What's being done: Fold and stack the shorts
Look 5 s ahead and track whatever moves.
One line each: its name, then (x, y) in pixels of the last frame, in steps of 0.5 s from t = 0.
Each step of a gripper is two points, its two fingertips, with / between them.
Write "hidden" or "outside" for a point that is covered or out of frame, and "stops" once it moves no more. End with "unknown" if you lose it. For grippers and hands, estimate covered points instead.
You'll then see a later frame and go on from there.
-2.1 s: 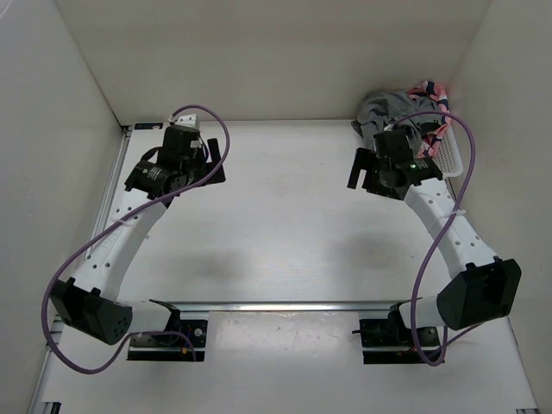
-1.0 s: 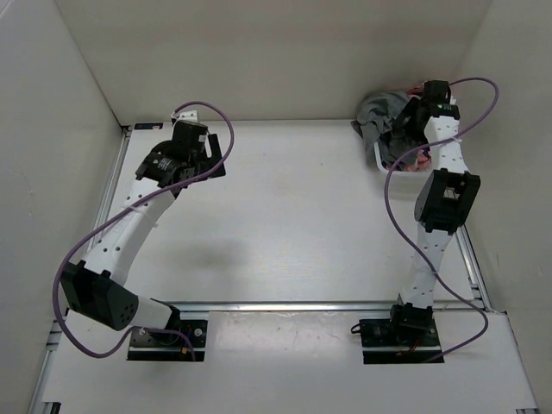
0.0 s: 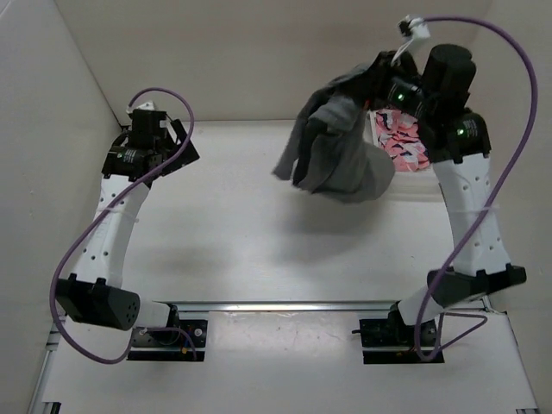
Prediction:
grey shorts: (336, 145) (296, 220) (293, 221) (293, 220) (291, 218) (285, 213) (281, 202) (275, 161) (269, 158) (272, 196) (272, 196)
robot's left gripper: (165, 169)/(193, 155) (185, 196)/(212, 184) (230, 242)/(257, 236) (249, 234)/(251, 233) (238, 209)/(238, 209) (226, 176)/(226, 176) (224, 176)/(224, 176) (184, 103)/(184, 103) (183, 194)/(188, 190) (179, 233)/(196, 217) (187, 248)/(205, 230)
robot's right gripper: (342, 84)/(342, 84) (327, 196)/(350, 196) (328, 222)/(350, 229) (325, 226)/(334, 231) (321, 188)/(321, 188) (314, 217)/(334, 225) (318, 218)/(318, 218) (347, 88)/(347, 88) (329, 220)/(352, 217) (327, 239)/(342, 251) (312, 229)/(319, 250)

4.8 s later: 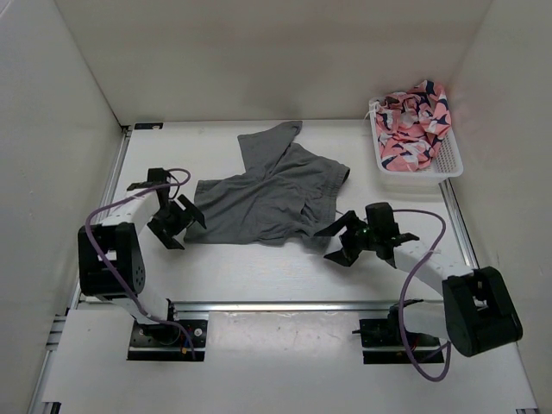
grey shorts: (272, 196) (272, 196) (276, 191) (281, 197) (280, 187) (275, 167) (275, 176) (276, 210) stops
robot's left gripper: (184, 247)/(204, 228) (198, 238)/(198, 238) (197, 199)/(197, 199) (201, 231)/(201, 231) (201, 229)/(201, 229) (199, 213)/(199, 213) (196, 184)/(196, 184) (187, 210)/(204, 197) (226, 158)/(244, 152) (232, 163)/(251, 157) (237, 161)/(237, 161)
robot's right gripper: (316, 234)/(325, 254) (313, 235)/(314, 238) (334, 172)/(334, 172) (341, 251)/(359, 262) (329, 249)/(335, 266) (338, 210)/(338, 210) (346, 176)/(346, 176) (353, 219)/(374, 230) (349, 179)/(360, 184) (337, 169)/(353, 176) (344, 175)/(344, 175)

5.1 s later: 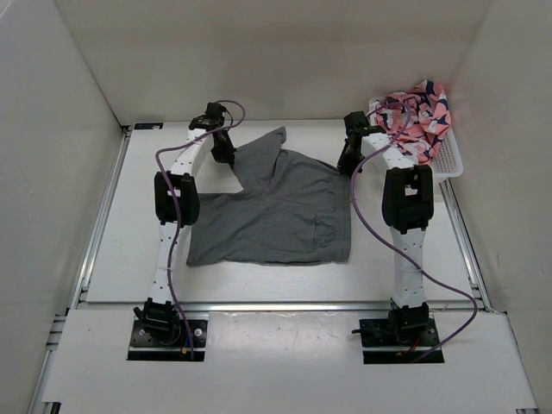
grey shorts: (276, 209) (274, 208) (274, 208) (273, 207) stops
robot's left gripper: (232, 162)/(232, 162) (200, 174)/(200, 174) (217, 160)/(233, 152) (228, 162)/(228, 162) (200, 175)/(200, 175) (195, 192)/(207, 186) (175, 203)/(193, 190) (181, 267)/(199, 251) (193, 257)/(193, 257) (193, 255)/(193, 255) (189, 250)/(189, 250)
robot's right gripper: (344, 175)/(344, 175) (345, 175)/(345, 175) (345, 175)/(345, 175) (344, 176)/(344, 176) (345, 177)/(345, 177) (337, 174)/(350, 179) (321, 140)/(348, 148) (338, 246)/(359, 257) (329, 253)/(341, 269) (330, 247)/(335, 262) (341, 253)/(341, 253)

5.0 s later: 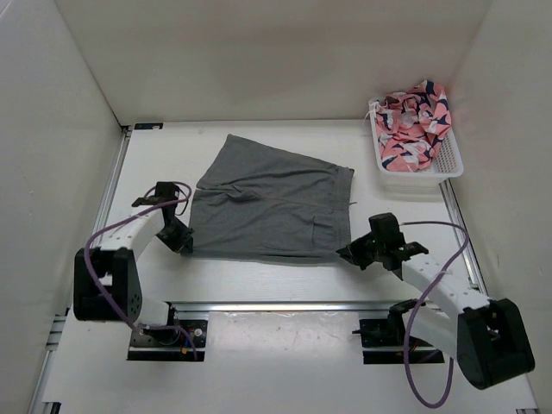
grey shorts: (269, 205) (284, 217) (282, 200) (286, 191) (293, 193) (293, 193) (291, 194) (277, 206) (269, 212) (269, 213) (268, 217)
robot's left gripper: (190, 250)/(190, 250) (189, 236)/(189, 236) (201, 161)/(201, 161) (224, 135)/(224, 135) (206, 161)/(227, 148) (205, 213)/(228, 203) (215, 210)/(215, 210) (189, 220)/(189, 220) (193, 219)/(193, 219) stops
robot's right gripper: (339, 252)/(339, 252) (361, 272)/(361, 272) (366, 223)/(366, 223) (369, 193)/(370, 193) (372, 184)/(390, 201) (357, 207)/(377, 221) (360, 215)/(360, 215) (341, 223)/(363, 232) (331, 213)/(350, 221) (323, 230)/(330, 233) (327, 230)/(327, 230)

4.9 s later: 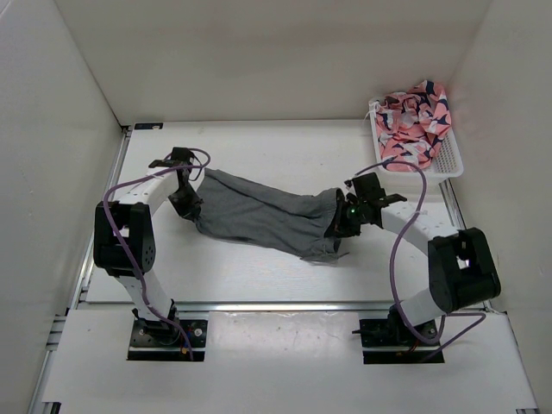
grey shorts: (267, 216) (272, 226) (273, 228) (272, 228) (269, 229) (274, 227) (273, 238) (276, 241) (276, 239) (276, 226) (274, 223)
robot's left gripper: (195, 219)/(195, 219) (195, 221)/(195, 221) (196, 221)/(196, 221) (200, 222)/(200, 222) (202, 222)/(203, 222) (203, 220)/(203, 219) (205, 215)/(205, 215) (205, 216)/(205, 216) (204, 217)/(204, 217) (193, 236)/(193, 236) (185, 242)/(207, 227)
robot's right gripper: (326, 234)/(326, 234) (326, 260)/(333, 263) (327, 252)/(338, 259) (325, 255)/(329, 257) (318, 271)/(322, 271) (320, 256)/(320, 256) (320, 289)/(334, 291) (333, 263)/(357, 273) (334, 283)/(342, 289) (350, 239)/(353, 240) (354, 219)/(369, 226)

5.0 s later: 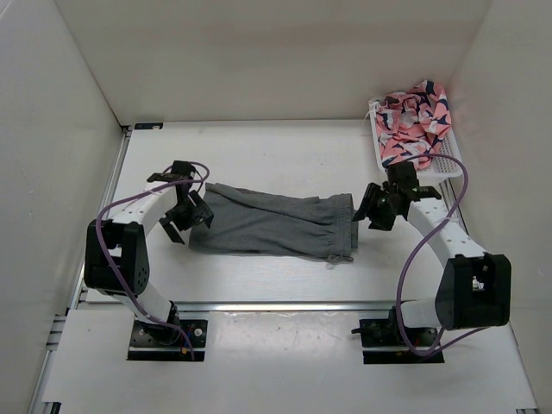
grey shorts: (274, 223) (274, 223) (273, 223) (285, 218) (266, 218) (250, 225) (248, 224) (248, 224) (248, 223) (234, 222) (216, 224)
robot's left gripper: (185, 242)/(207, 227) (185, 238)/(207, 223) (184, 237)/(206, 223) (181, 237)/(202, 223) (194, 239)/(213, 228) (196, 238)/(214, 228) (180, 238)/(200, 222) (175, 212)/(195, 197) (227, 201)/(249, 196) (222, 195)/(222, 195) (181, 217)/(201, 206)
robot's right gripper: (354, 219)/(369, 226) (344, 251)/(362, 269) (338, 239)/(344, 248) (358, 222)/(358, 223) (305, 182)/(307, 182) (249, 205)/(251, 205) (233, 218)/(234, 217) (237, 220)/(260, 208) (318, 219)/(341, 221) (320, 217)/(343, 219) (300, 217)/(324, 217)

